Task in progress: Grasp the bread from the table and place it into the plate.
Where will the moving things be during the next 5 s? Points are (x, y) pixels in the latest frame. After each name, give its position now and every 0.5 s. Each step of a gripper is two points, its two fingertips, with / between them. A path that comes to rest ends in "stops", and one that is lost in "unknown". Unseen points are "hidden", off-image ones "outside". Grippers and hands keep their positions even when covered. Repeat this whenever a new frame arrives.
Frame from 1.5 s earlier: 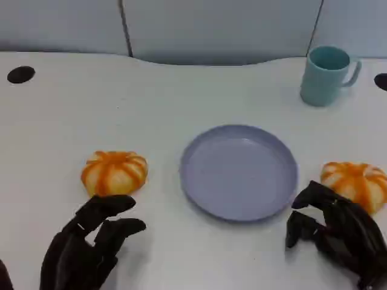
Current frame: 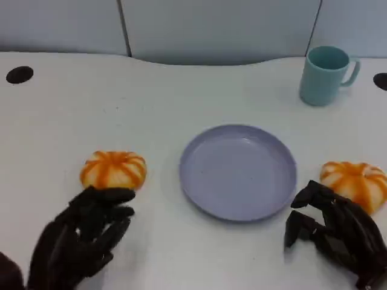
orange-striped bread bun: (114, 175) (114, 175) (114, 175) (114, 175) (114, 175) (114, 175) (115, 174) (115, 172) (114, 172) (114, 168) (119, 150)
left gripper: (129, 222)/(134, 194) (119, 212)/(130, 161) (110, 203)/(126, 127) (101, 201)/(118, 121) (101, 204)/(116, 132) (102, 199)/(119, 148) (103, 196)/(121, 152) (106, 193)/(123, 153) (108, 191)/(122, 155) (110, 188)/(118, 154) (117, 175)/(123, 135)
right gripper: (288, 246)/(292, 206) (286, 245)/(291, 205) (283, 244)/(289, 204) (280, 244)/(286, 204) (279, 245)/(285, 205) (279, 246)/(286, 206) (281, 247)/(287, 207) (282, 249)/(288, 208) stops

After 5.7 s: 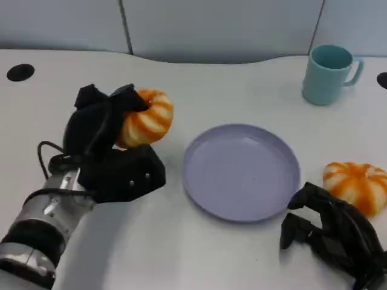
orange-striped bread bun: (141, 119) (197, 106) (223, 110) (237, 135) (238, 146) (239, 158) (239, 169) (237, 180) stops
left gripper: (139, 149)/(148, 107) (195, 137)/(206, 96) (215, 138)/(232, 103) (226, 156)/(247, 127) (225, 166)/(249, 138) (224, 176)/(251, 149) (222, 184)/(252, 158) (222, 172)/(255, 126) (207, 164)/(231, 113) (181, 165)/(194, 121) (137, 189)/(139, 180)
right gripper: (283, 248)/(289, 207) (281, 249)/(286, 209) (279, 250)/(283, 209) (277, 250)/(282, 209) (277, 250)/(281, 209) (277, 250)/(281, 209) (276, 250)/(280, 209) (275, 250)/(279, 209) (276, 249)/(280, 208) (279, 247)/(283, 206) (286, 243)/(290, 203)

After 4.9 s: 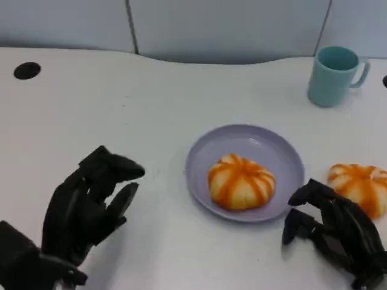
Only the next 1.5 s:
left gripper: (137, 185)/(144, 172) (140, 205)/(120, 209) (140, 218)/(118, 220) (141, 217)/(117, 217)

